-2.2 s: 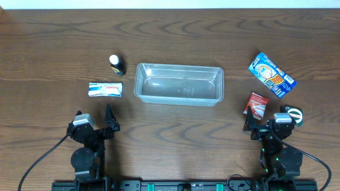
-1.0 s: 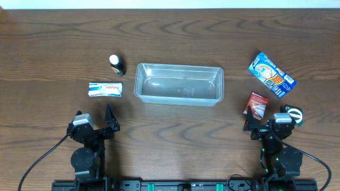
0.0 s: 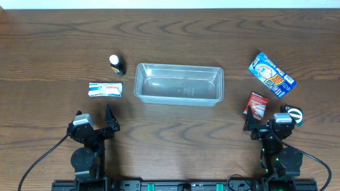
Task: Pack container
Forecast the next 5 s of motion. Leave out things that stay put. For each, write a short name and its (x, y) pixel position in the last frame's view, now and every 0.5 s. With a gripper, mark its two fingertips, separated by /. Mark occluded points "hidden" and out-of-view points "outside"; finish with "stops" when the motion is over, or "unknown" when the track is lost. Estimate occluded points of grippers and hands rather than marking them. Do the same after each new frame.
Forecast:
blue Kool Fever box: (273, 75) (273, 75) (273, 75) (273, 75) (272, 75) (270, 69) (267, 51) (225, 64) (200, 74) (195, 77) (192, 79)
right gripper: (249, 106)/(282, 105) (250, 102)/(283, 100) (251, 83)/(265, 72) (256, 72)/(256, 54) (263, 79)/(264, 62) (265, 77)/(268, 61) (267, 64)/(270, 46) (229, 76)/(231, 56) (204, 86)/(205, 65) (198, 89)/(199, 68) (194, 91)/(195, 70)

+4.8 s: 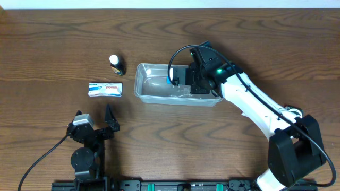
blue Kool Fever box: (192, 79) (192, 80) (196, 81) (196, 83) (195, 88) stops
right gripper: (194, 90)/(195, 70) (193, 91)/(194, 71) (198, 92)/(199, 72) (196, 93)/(198, 73) (194, 97)/(195, 76) (195, 92)/(199, 73) (195, 94)/(202, 76) (193, 97)/(201, 79) (197, 98)/(203, 80) (223, 88)/(222, 69) (242, 90)/(244, 73)

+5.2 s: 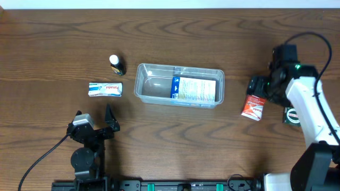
red Panadol box: (253, 107) (254, 107) (255, 108) (256, 108) (256, 108) (246, 78) (213, 66) (162, 73) (163, 73) (157, 73) (152, 74)
right gripper: (248, 94)/(253, 78) (245, 99)/(261, 104) (247, 100)/(263, 110) (248, 101)/(263, 111) (249, 102)/(262, 111) (241, 72)/(252, 77) (208, 60)/(216, 62) (155, 69)/(162, 72) (157, 69)/(163, 72) (151, 68)/(158, 70) (147, 69)/(154, 70)

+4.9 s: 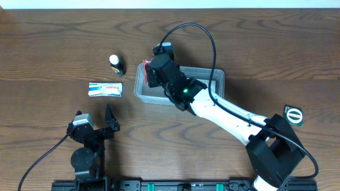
red Panadol box: (152, 73) (152, 78) (151, 83) (152, 85) stops
right gripper: (147, 68)/(154, 69) (147, 73)/(154, 73) (146, 78)/(153, 78) (146, 80)/(154, 80) (145, 81)/(157, 79) (144, 77)/(164, 76) (143, 74)/(172, 73) (190, 66)/(208, 63) (264, 86)/(273, 72) (287, 88)/(308, 99) (278, 99)/(307, 110)

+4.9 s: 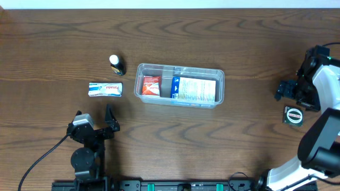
small dark green box with white ring: (293, 116) (293, 116) (293, 116) (280, 111) (278, 111) (278, 111) (280, 112) (282, 112) (274, 102) (248, 72) (202, 62)
right gripper: (277, 98)/(307, 108) (283, 104)/(311, 118) (278, 108)/(305, 119) (269, 105)/(293, 111) (266, 101)/(291, 103) (266, 107)/(292, 109) (271, 110)/(291, 110) (274, 108)/(292, 109) (268, 97)/(282, 102) (247, 66)/(252, 74) (202, 56)/(205, 64)

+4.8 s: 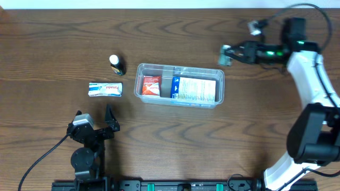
small dark green box with white ring: (226, 56) (167, 71) (153, 75) hidden hidden hidden hidden hidden (151, 82) stops
right gripper: (226, 50)/(228, 57) (166, 66)/(170, 74) (148, 73)/(158, 78) (148, 78)/(161, 80) (143, 81)/(158, 82) (143, 81)/(158, 82) (141, 81)/(160, 81) (141, 81)/(160, 80) (142, 81)/(160, 81) (168, 72)/(186, 70) (230, 61)/(246, 51)

